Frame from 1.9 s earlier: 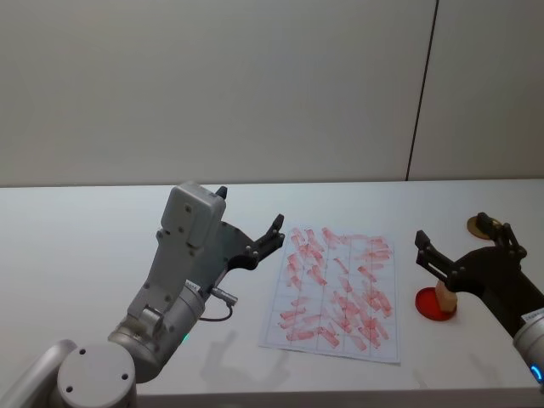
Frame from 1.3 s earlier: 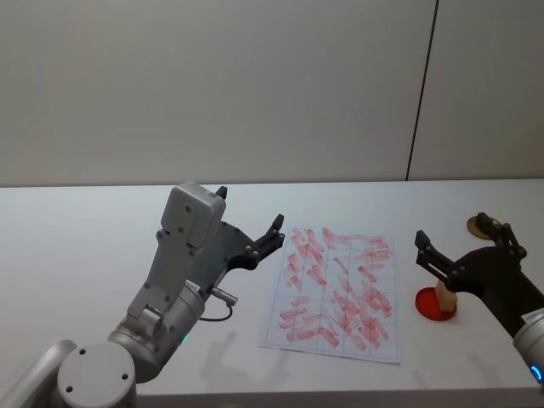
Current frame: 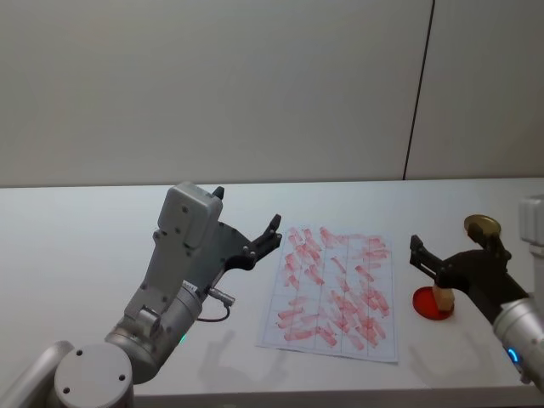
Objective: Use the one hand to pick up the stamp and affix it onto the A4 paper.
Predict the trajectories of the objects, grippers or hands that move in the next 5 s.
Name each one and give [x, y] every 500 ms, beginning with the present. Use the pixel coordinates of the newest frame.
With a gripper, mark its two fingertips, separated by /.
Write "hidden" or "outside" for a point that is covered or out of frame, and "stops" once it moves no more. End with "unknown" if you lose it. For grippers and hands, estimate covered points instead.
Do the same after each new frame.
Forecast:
wooden stamp: [445, 296] [445, 296] [445, 296] [445, 296] [445, 296] [445, 296] [442, 297] [438, 298] [433, 300] [430, 301] [428, 284]
robot's right gripper: [414, 244]/[468, 231] [425, 253]/[477, 248] [427, 266]/[477, 264] [417, 281]/[465, 280] [420, 289]/[450, 288] [433, 292]/[444, 292] [433, 289]/[444, 288] [427, 295]/[437, 294] [423, 299]/[433, 299] [420, 303]/[431, 303] [420, 293]/[431, 292]

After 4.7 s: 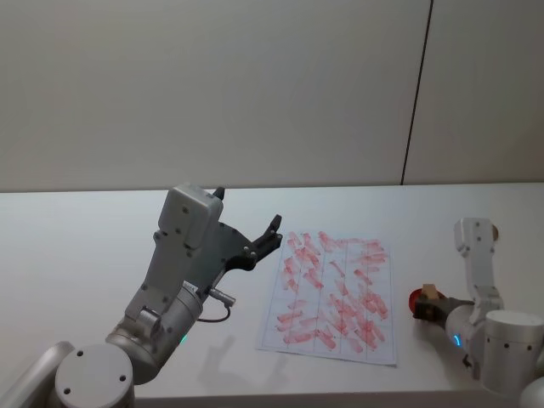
wooden stamp: [430, 302] [426, 271] [412, 256] [385, 264] [362, 274] [351, 278] [349, 279] [349, 280] [350, 281] [353, 275] [345, 224]
robot's right gripper: [420, 303]/[431, 303] [419, 273]/[430, 273] [403, 247]/[414, 246] [372, 264]/[382, 262] [346, 274]/[356, 272] [340, 276]/[350, 274] [340, 279]/[350, 278] [342, 283]/[352, 281] [344, 285]/[354, 283] [343, 272]/[353, 271] [334, 219]/[344, 218]

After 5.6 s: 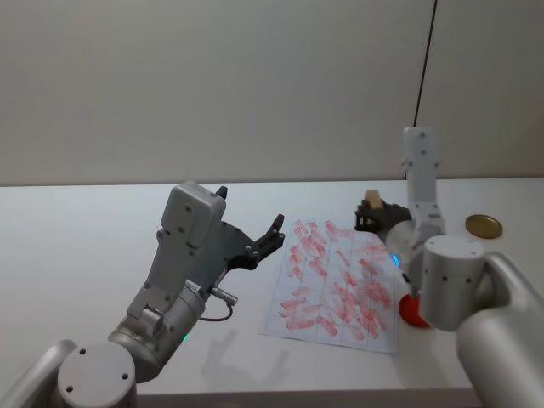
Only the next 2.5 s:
wooden stamp: [374, 209] [406, 243] [419, 279] [417, 298] stops
robot's right gripper: [363, 205]/[374, 205] [397, 239]/[409, 238] [410, 281]/[421, 279] [403, 298]/[422, 295] [392, 286]/[434, 280] [403, 252]/[454, 245]

